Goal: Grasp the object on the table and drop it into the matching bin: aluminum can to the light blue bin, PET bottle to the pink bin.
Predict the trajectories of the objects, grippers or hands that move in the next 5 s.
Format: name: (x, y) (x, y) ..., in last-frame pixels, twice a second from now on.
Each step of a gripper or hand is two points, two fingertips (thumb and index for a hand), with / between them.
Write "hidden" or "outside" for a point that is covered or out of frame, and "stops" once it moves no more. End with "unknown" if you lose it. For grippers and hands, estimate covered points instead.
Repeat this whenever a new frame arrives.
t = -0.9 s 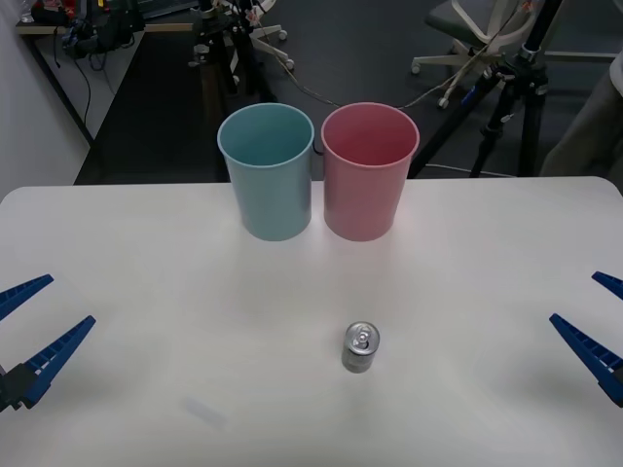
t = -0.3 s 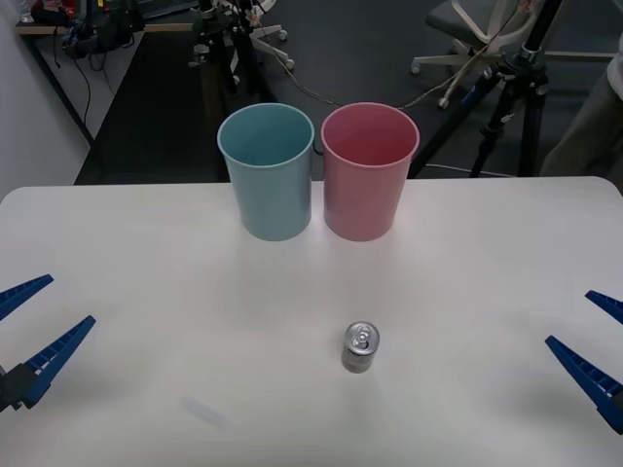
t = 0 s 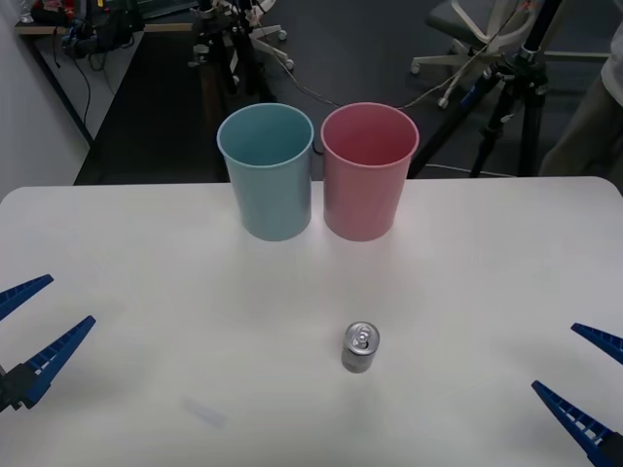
silver aluminum can: (360, 347) (360, 347) (360, 347) (360, 347) (360, 347) (360, 347) (359, 347) (358, 347) (356, 347) (357, 323) (359, 275)
hand on the left: outside (621, 42)/(617, 55) (616, 40)/(608, 57) (607, 34)/(595, 55) (597, 26)/(582, 48) (587, 20)/(571, 43) (581, 16)/(564, 40) (581, 15)/(564, 38) (580, 13)/(564, 37) (583, 6)/(569, 21) outside
hand on the right: outside outside outside outside (619, 41)/(604, 50) (612, 37)/(596, 46) (606, 33)/(590, 43) (606, 33)/(590, 42) (606, 32)/(591, 40) (610, 21)/(596, 28) (611, 10)/(601, 17)
robot's right gripper: (543, 380)/(578, 329) (506, 425)/(538, 363) (464, 437)/(494, 376) (421, 414)/(454, 359) (382, 389)/(417, 338) (347, 372)/(384, 325) (326, 361)/(364, 316) (329, 353)/(353, 325) (339, 340)/(342, 337) (340, 319)/(343, 316) (343, 260)/(347, 257)

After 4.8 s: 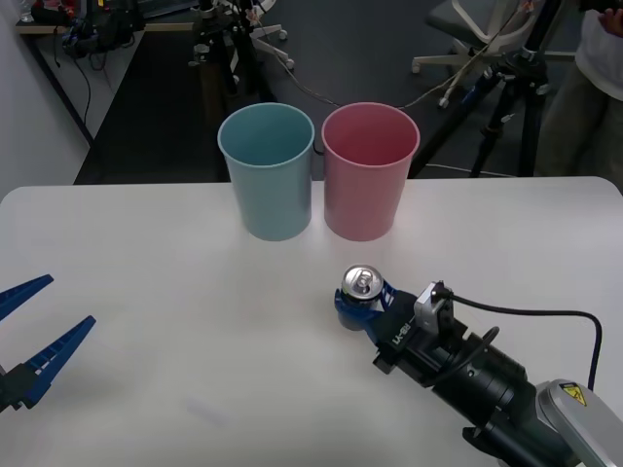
silver aluminum can: (359, 298) (359, 240) (340, 186) (319, 133) (299, 79) (286, 76) (274, 72) (269, 93) hidden hidden hidden
robot's right gripper: (342, 286)/(345, 283) (342, 225)/(345, 222) (330, 155)/(335, 152) (309, 94)/(313, 93) (286, 62)/(290, 61) (265, 51)/(269, 50) (257, 57)/(263, 55) (232, 61)/(286, 47) (233, 58)/(293, 43) (276, 97)/(336, 76) (359, 163)/(413, 135)

